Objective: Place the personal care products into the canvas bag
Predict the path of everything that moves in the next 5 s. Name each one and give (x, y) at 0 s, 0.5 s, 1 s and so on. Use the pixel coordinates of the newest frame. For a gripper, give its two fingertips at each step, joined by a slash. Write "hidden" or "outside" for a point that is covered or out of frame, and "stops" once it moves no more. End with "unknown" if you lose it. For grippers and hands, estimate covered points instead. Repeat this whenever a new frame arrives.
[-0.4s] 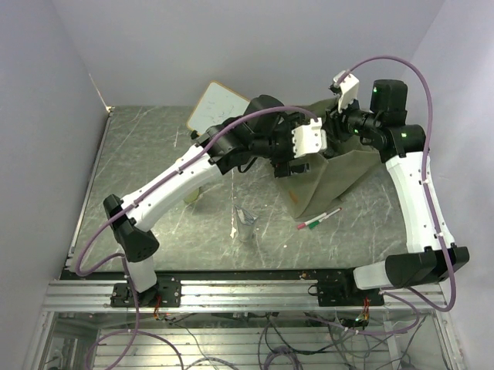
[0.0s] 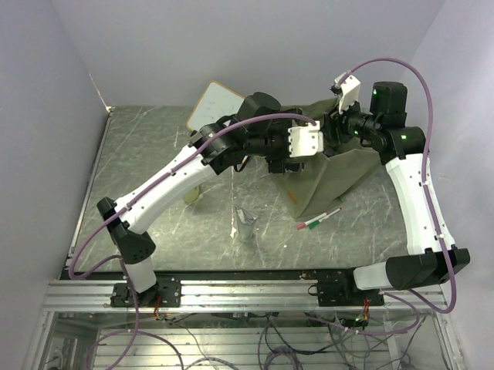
olive green canvas bag: (326, 160) (326, 161) (325, 161) (324, 162) (323, 162) (322, 162) (321, 163) (320, 163) stops
left gripper: (291, 168)/(284, 170) (290, 169)/(283, 171) (289, 171)/(283, 172) (288, 172)/(282, 174) (288, 173)/(282, 175) (287, 175)/(281, 177) (286, 176)/(280, 178) (285, 177)/(280, 179) (284, 179)/(279, 181) stops
right gripper: (323, 143)/(326, 153) (322, 145)/(324, 155) (320, 148)/(323, 158) (318, 151)/(322, 161) (317, 154)/(320, 164) (315, 157)/(319, 166) (314, 160)/(318, 169) (312, 163)/(316, 172) (310, 166)/(315, 175) (309, 168)/(314, 177) (307, 171)/(312, 180)

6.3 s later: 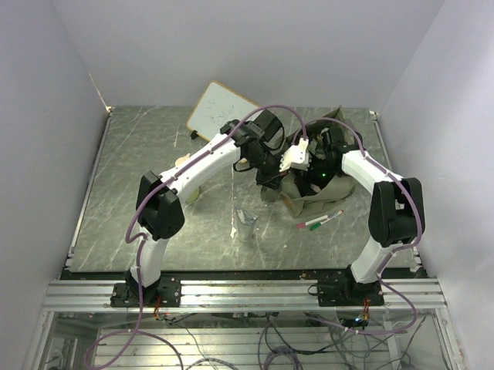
left gripper: (280, 185)/(276, 187) (279, 183)/(275, 185) (278, 181)/(274, 183) (278, 178)/(274, 181) (279, 177)/(275, 179) (283, 171)/(279, 173) (285, 169)/(282, 172) (286, 169)/(282, 171) (284, 169)/(280, 171) (281, 168)/(278, 170) (279, 172)/(275, 174)
right gripper: (303, 179)/(309, 187) (300, 174)/(306, 183) (299, 169)/(304, 177) (299, 165)/(305, 173) (302, 164)/(307, 173) (302, 169)/(308, 178) (297, 171)/(302, 180) (293, 171)/(298, 181) (290, 169)/(295, 178) (290, 166)/(295, 175) (294, 165)/(300, 174)

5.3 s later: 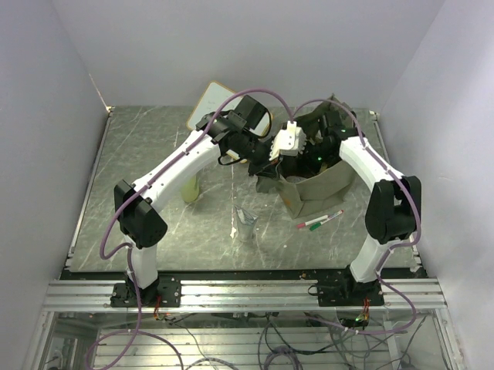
left gripper: (278, 174)/(274, 177) (282, 177)/(278, 179) (293, 182)/(288, 185) (298, 190)/(293, 193) (295, 202)/(291, 204) (294, 199)/(291, 201) (298, 186)/(295, 188) (300, 179)/(296, 182) (298, 175)/(294, 177) (296, 171)/(292, 174) (291, 171)/(288, 173)
right gripper: (297, 165)/(303, 173) (305, 163)/(311, 172) (312, 172)/(317, 180) (316, 182)/(321, 189) (317, 192)/(324, 199) (317, 185)/(324, 192) (315, 173)/(321, 181) (311, 168)/(316, 178) (305, 166)/(310, 175) (300, 164)/(303, 173) (295, 162)/(299, 172)

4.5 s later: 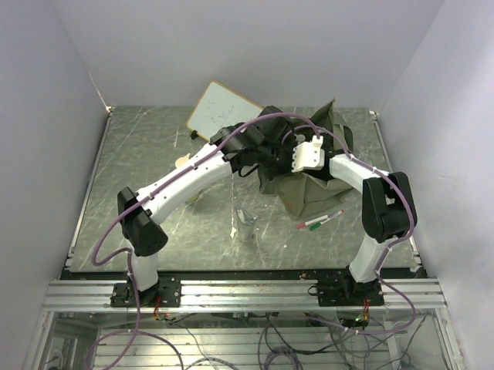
left gripper: (296, 171)/(292, 173) (291, 171)/(288, 173) (287, 171)/(283, 173) (285, 172)/(282, 175) (284, 174)/(280, 176) (282, 175)/(278, 178) (280, 177)/(276, 179) (279, 177)/(276, 180) (279, 178)/(275, 181) (278, 179)/(274, 182) (281, 190)/(277, 192)
right gripper: (299, 164)/(303, 173) (295, 162)/(299, 172) (291, 160)/(295, 170) (290, 161)/(294, 170) (288, 162)/(292, 171) (287, 162)/(291, 171) (286, 163)/(290, 172) (290, 163)/(295, 172) (295, 163)/(300, 171) (299, 163)/(305, 171) (307, 158)/(313, 167)

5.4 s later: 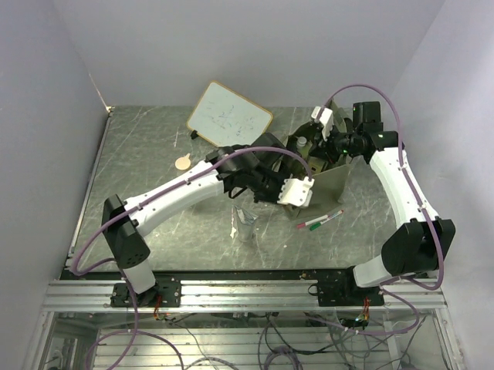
olive green canvas bag: (315, 164) (313, 166) (312, 166) (311, 166) (308, 164) (303, 161) (302, 159) (305, 160) (308, 161) stops
left gripper: (285, 202)/(281, 204) (287, 205)/(283, 208) (286, 204)/(282, 206) (284, 202)/(280, 204) (281, 199)/(277, 202) (278, 196)/(275, 198) stops
right gripper: (314, 153)/(321, 162) (310, 163)/(316, 171) (303, 169)/(309, 177) (296, 175)/(302, 183) (289, 174)/(295, 182) (281, 170)/(286, 178) (276, 163)/(281, 172) (281, 161)/(286, 170) (290, 163)/(296, 172) (299, 164)/(305, 172) (304, 164)/(310, 173)

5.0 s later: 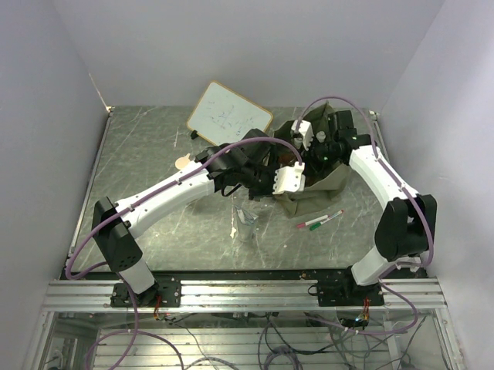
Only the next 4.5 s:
left gripper: (278, 192)/(274, 194) (278, 191)/(274, 193) (281, 186)/(277, 189) (291, 179)/(285, 183) (295, 176)/(288, 181) (299, 186)/(291, 190) (298, 197)/(292, 200) (295, 207)/(292, 209) (293, 211)/(289, 213) (291, 210)/(287, 212)
right gripper: (304, 164)/(310, 173) (307, 164)/(313, 172) (308, 165)/(314, 174) (308, 166)/(313, 175) (306, 166)/(312, 176) (306, 176)/(311, 185) (312, 182)/(318, 190) (318, 187)/(324, 195) (316, 185)/(323, 193) (310, 180)/(317, 188)

